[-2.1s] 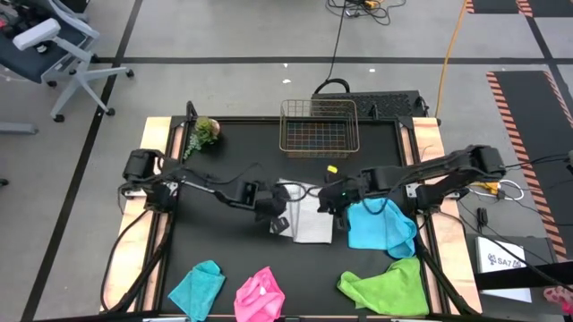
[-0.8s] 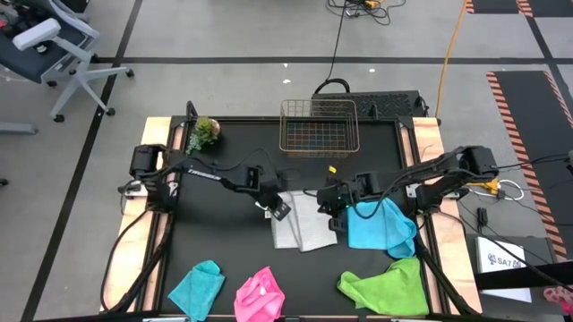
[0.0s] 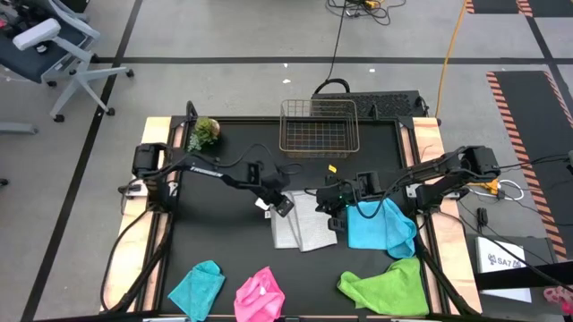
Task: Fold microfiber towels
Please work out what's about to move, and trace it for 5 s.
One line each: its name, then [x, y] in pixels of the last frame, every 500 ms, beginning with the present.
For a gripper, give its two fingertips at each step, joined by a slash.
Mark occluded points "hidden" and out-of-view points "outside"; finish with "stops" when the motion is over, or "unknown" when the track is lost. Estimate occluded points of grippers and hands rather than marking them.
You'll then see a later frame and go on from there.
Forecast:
left gripper: [286, 201]/[291, 191] [290, 204]/[295, 193] [290, 202]/[296, 192] [288, 196]/[291, 192] [275, 189]/[278, 185] [273, 190]/[280, 183] [276, 189]/[283, 180] [279, 188]/[286, 179] [279, 189]/[286, 181] [275, 188]/[281, 180] [274, 189]/[280, 181]

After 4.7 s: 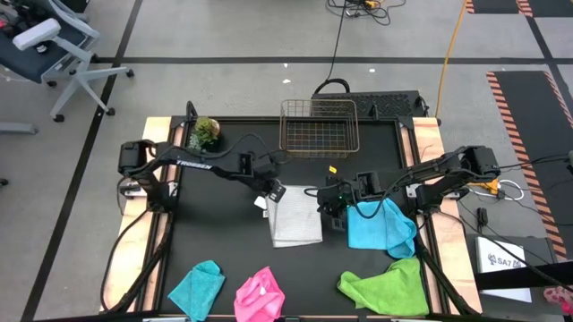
left gripper: [273, 188]/[278, 180] [274, 190]/[281, 181] [276, 191]/[283, 182] [278, 191]/[285, 182] [279, 191]/[286, 182] [280, 191]/[286, 184] [280, 191]/[285, 186] [281, 191]/[285, 187] [281, 191]/[284, 187] [276, 192]/[278, 189] [268, 195]/[271, 192]

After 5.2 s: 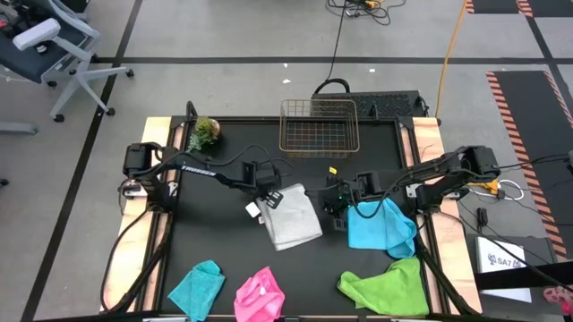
light gray microfiber towel: [289, 216] [289, 216] [290, 216] [294, 215] [300, 210] [304, 207] [308, 209] stops
left gripper: [265, 196]/[268, 193] [265, 196]/[268, 194] [265, 198]/[268, 196] [265, 203]/[268, 201] [269, 208]/[271, 206] [276, 212]/[278, 209] [281, 216]/[284, 213] stops
right gripper: [319, 211]/[318, 207] [313, 222]/[312, 218] [314, 229]/[313, 225] [321, 224]/[320, 220] [326, 206]/[325, 202] [322, 205]/[321, 201] [322, 220]/[321, 216] [328, 223]/[327, 218] [326, 221]/[325, 216] [327, 218]/[326, 212] [332, 214]/[330, 209]

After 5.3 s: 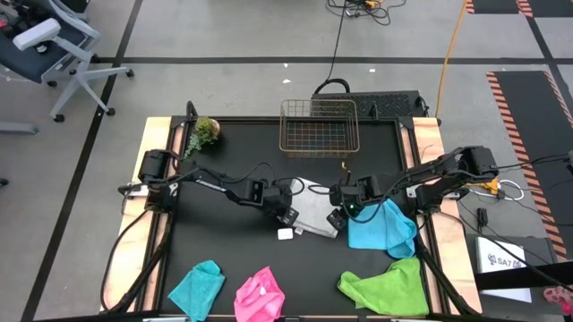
left gripper: [284, 214]/[286, 211] [283, 217]/[286, 214] [282, 220]/[285, 216] [279, 216]/[285, 206] [277, 207]/[285, 193] [281, 207]/[289, 192] [285, 207]/[293, 191] [289, 208]/[297, 192] [292, 208]/[300, 192] [292, 206]/[299, 193] [288, 202]/[295, 191]
right gripper: [334, 212]/[332, 207] [335, 212]/[332, 204] [336, 211]/[332, 202] [335, 212]/[330, 200] [335, 212]/[330, 200] [335, 212]/[330, 200] [335, 212]/[330, 200] [334, 212]/[330, 201] [333, 211]/[330, 203] [330, 208]/[328, 204] [322, 205]/[320, 201]

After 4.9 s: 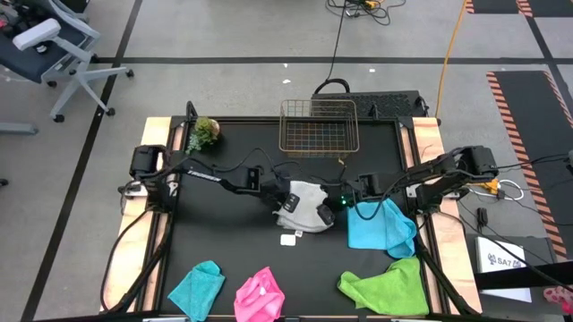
light gray microfiber towel: [305, 207] [304, 207] [304, 207] [304, 207] [304, 207] [303, 173] [305, 141] [316, 122] [317, 126] [318, 130] [319, 135]
left gripper: [289, 201]/[295, 191] [286, 204]/[293, 191] [287, 202]/[295, 190] [293, 200]/[297, 191] [295, 198]/[296, 194] [293, 168]/[294, 165] [294, 140]/[295, 137] [304, 122]/[305, 118] [305, 124]/[306, 120] [304, 130]/[305, 126] [300, 133]/[308, 124]
right gripper: [321, 205]/[320, 201] [323, 205]/[321, 201] [323, 205]/[321, 201] [323, 205]/[321, 201] [323, 204]/[321, 200] [319, 177]/[317, 174] [318, 149]/[317, 146] [331, 124]/[330, 121] [333, 128]/[332, 125] [334, 131]/[332, 127] [338, 133]/[331, 125]

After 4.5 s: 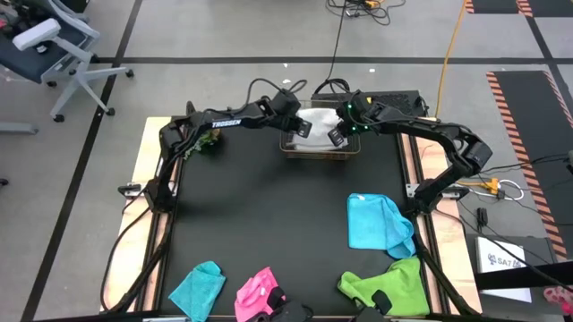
left gripper: [304, 130]/[305, 126] [300, 133]/[308, 124] [289, 132]/[298, 122] [258, 173]/[263, 161] [239, 216]/[247, 206] [242, 221]/[250, 209] [245, 244]/[255, 233] [248, 268]/[261, 257] [251, 287]/[265, 277] stops
right gripper: [334, 131]/[332, 127] [338, 133]/[331, 125] [339, 131]/[334, 123] [336, 136]/[339, 127] [334, 144]/[337, 136] [341, 175]/[342, 166] stops

